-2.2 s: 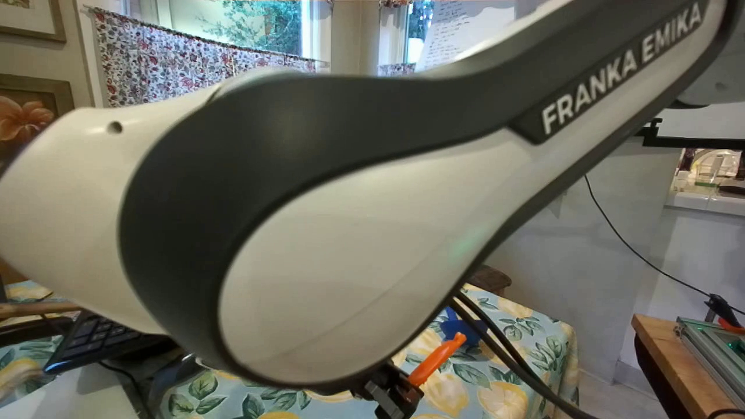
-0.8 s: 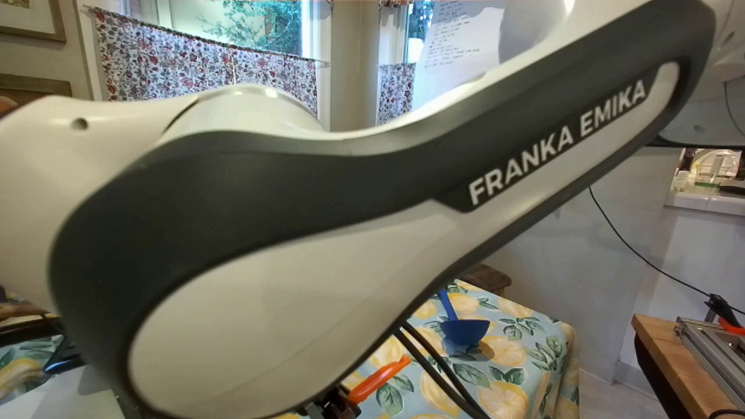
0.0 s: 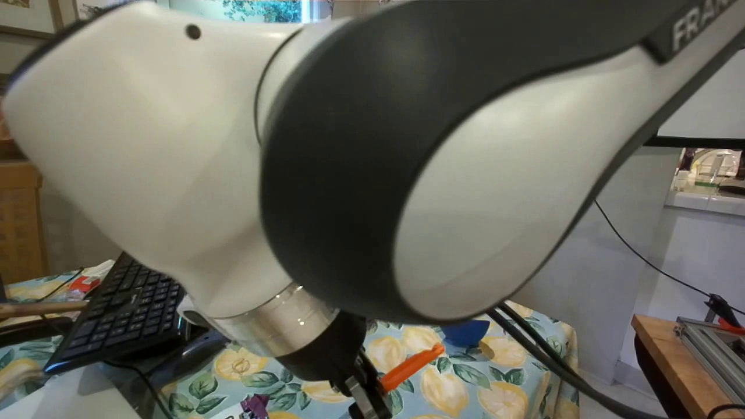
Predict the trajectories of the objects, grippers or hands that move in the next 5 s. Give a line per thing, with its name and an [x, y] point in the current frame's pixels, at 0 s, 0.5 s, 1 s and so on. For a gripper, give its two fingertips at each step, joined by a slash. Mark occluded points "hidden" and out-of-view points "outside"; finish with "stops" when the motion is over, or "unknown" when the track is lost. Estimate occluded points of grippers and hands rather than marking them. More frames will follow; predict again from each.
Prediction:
slotted metal spatula with orange handle: [347, 412] [402, 409] [441, 390] [465, 374] [460, 365] [449, 344] [436, 305] [424, 267] [416, 258] [407, 263] [384, 255]
green and purple seaweed snack pack: [228, 418] [247, 415] [304, 382] [343, 356] [341, 343] [336, 320] [333, 279] [331, 241] [327, 235] [321, 243] [305, 239]
gripper: [373, 385]/[380, 399] [422, 385]/[429, 401] [496, 371]/[505, 387] [515, 354]/[522, 368] [513, 354]/[520, 367] [501, 341]/[507, 353] [474, 299]/[477, 308] [456, 257]/[456, 264] [451, 254]/[451, 261] [442, 262]/[443, 269] [417, 247]/[417, 253]

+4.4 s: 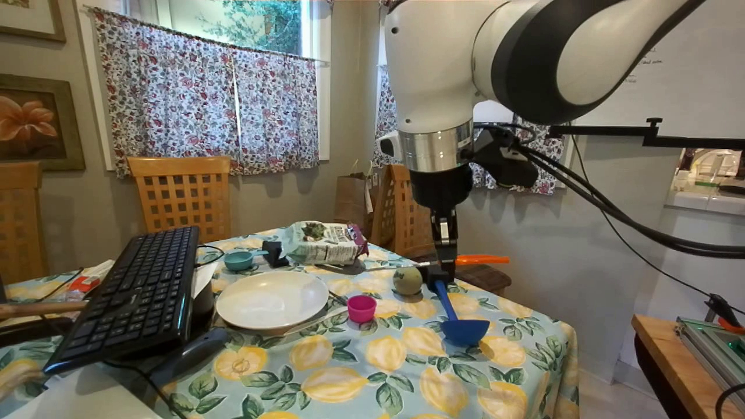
slotted metal spatula with orange handle: [412, 264] [389, 257] [365, 249] [341, 259] [326, 276] [318, 293] [323, 293] [332, 282] [337, 280] [341, 281] [345, 282]
green and purple seaweed snack pack: [324, 243] [308, 240] [293, 237] [276, 248] [260, 265] [254, 284] [257, 289] [264, 285] [271, 285] [278, 286] [284, 287]
gripper: [447, 260]/[448, 268] [421, 251]/[421, 257] [398, 242]/[397, 248] [376, 253]/[375, 259] [361, 269]/[360, 275] [351, 286]/[349, 293] [359, 282]/[358, 289] [367, 268]/[366, 273] [373, 266]/[372, 271] [378, 264]/[377, 269] [379, 269]/[378, 273]

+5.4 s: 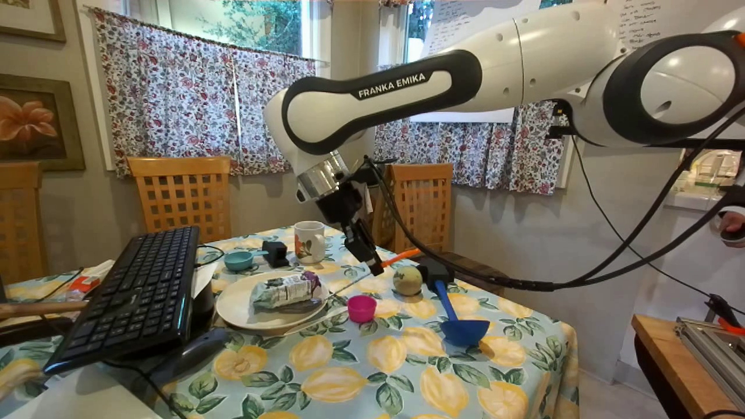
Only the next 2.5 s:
slotted metal spatula with orange handle: [348, 284] [350, 289] [296, 324] [237, 360] [247, 383] [256, 389]
gripper: [382, 270]/[382, 274] [383, 273]/[384, 275] [348, 280]/[350, 284] [294, 353]/[293, 363] [295, 370]/[285, 398] [311, 356]/[283, 412]

